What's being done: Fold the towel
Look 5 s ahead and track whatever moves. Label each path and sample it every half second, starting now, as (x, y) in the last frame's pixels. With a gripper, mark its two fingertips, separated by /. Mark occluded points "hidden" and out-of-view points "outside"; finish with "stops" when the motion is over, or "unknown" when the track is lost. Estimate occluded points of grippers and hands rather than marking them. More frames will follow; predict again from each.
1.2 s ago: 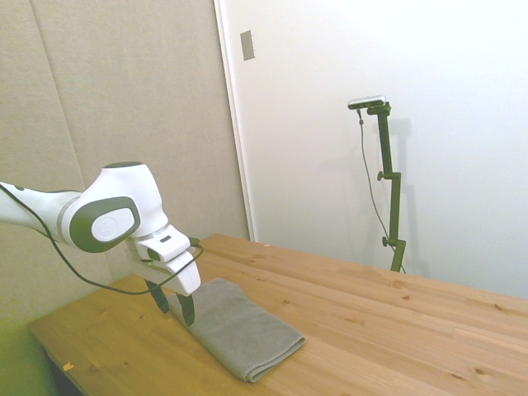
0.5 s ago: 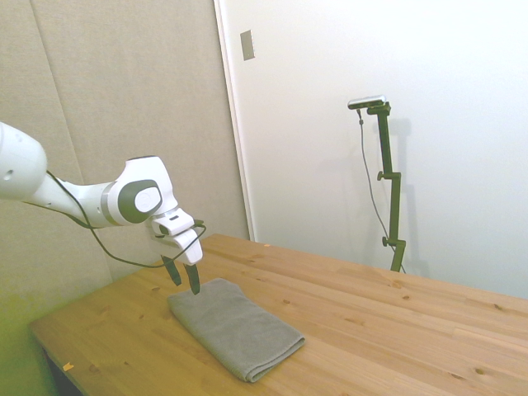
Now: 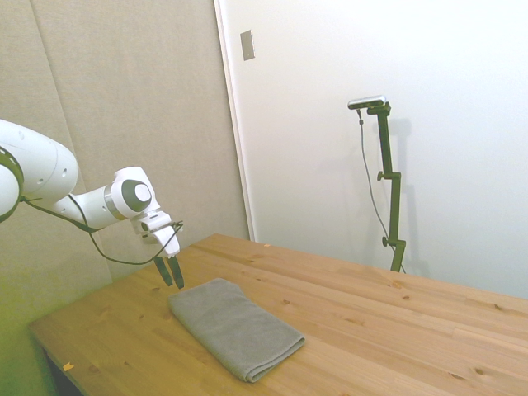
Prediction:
gray towel: (234, 328) (234, 328) (234, 328) (234, 328) (234, 328) (235, 328) (232, 325) (224, 320) (227, 318) (237, 319) (246, 331)
gripper: (180, 285)/(170, 283) (180, 287)/(171, 289) (184, 291)/(175, 294) (196, 292)/(188, 295) (198, 292)/(189, 295) (195, 295)/(190, 296) (192, 297)/(188, 298) (176, 286)/(176, 286) (197, 272)/(197, 272) (219, 279)/(219, 279) (236, 291)/(236, 291)

